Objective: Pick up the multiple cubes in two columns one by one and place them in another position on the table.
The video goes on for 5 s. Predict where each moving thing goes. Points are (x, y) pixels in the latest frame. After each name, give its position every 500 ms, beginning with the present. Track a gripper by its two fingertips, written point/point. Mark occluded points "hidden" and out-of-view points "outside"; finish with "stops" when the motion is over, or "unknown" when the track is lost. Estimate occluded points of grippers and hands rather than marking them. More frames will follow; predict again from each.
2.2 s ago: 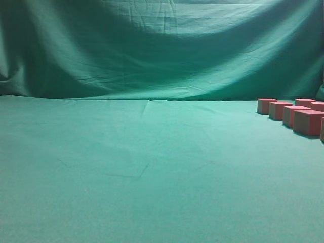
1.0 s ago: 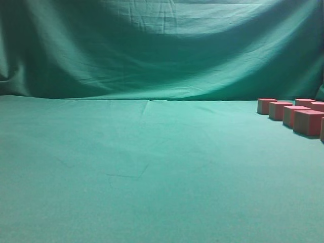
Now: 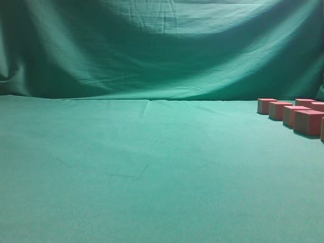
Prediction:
pink cube: (323, 130) (323, 130) (323, 130) (323, 130) (323, 130) (319, 109) (281, 90) (217, 72) (206, 102) (195, 108) (196, 115)
black robot gripper: outside outside outside (316, 117)/(323, 112) (310, 138)/(323, 133) (303, 119)/(323, 116) (267, 101)/(288, 98) (206, 83)/(223, 80) (195, 113)/(211, 109) (185, 119)/(201, 115) (186, 126)/(202, 122)

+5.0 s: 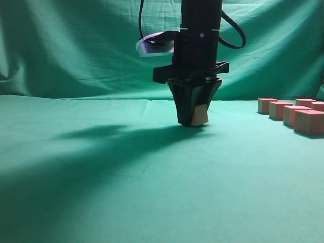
black robot gripper: (186, 126)/(202, 122) (180, 87)/(206, 83) (175, 49)/(210, 45) outside outside outside outside outside outside outside outside

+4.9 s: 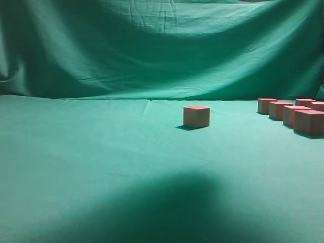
pink cube: hidden (174, 38) (156, 84) (160, 97) (168, 103) (167, 112) (169, 112) stops
black robot gripper: outside (161, 50)/(180, 47) (144, 96)/(160, 92) (150, 109)/(164, 105) (158, 113)/(172, 110) (158, 123)/(171, 120) (161, 123)/(173, 120) (162, 124)/(174, 120) outside outside outside

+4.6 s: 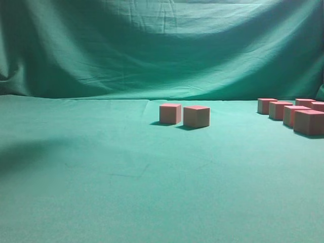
pink cube: (309, 123) (309, 123) (309, 123) (309, 123) (309, 123) (310, 123) (302, 102) (220, 74) (133, 59) (133, 93) (134, 101)
black robot gripper: outside outside outside (294, 95)/(323, 91) (284, 117)/(323, 112) (288, 129)/(323, 124) (285, 112)/(314, 109) (205, 83)/(231, 81) (119, 67)/(144, 67) (120, 102)/(144, 100) (123, 111)/(146, 108)

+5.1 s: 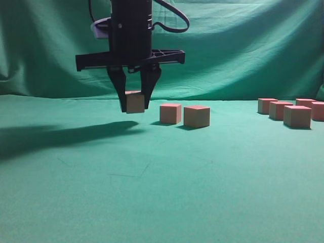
pink cube: (135, 102) (136, 113) stops
black robot gripper: (124, 112)/(146, 109) (124, 124)/(149, 119) (118, 122)/(155, 116) (109, 113)/(151, 107) outside outside outside outside outside (323, 126)/(323, 122) (316, 99)/(323, 96)

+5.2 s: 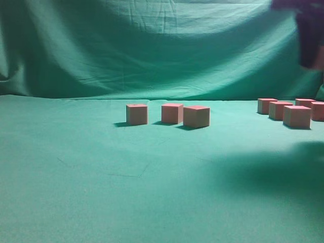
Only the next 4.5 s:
pink cube: (322, 58) (174, 13) (113, 67) (110, 94) (112, 106) (112, 116) (112, 119) stops
black robot gripper: (307, 67)/(323, 65) (155, 19)/(184, 19) (97, 74)/(127, 76) (96, 101)/(124, 103) (99, 114)/(125, 114) (99, 123)/(125, 123) (96, 127)/(128, 127) (84, 105)/(132, 105) (67, 35)/(125, 41) outside

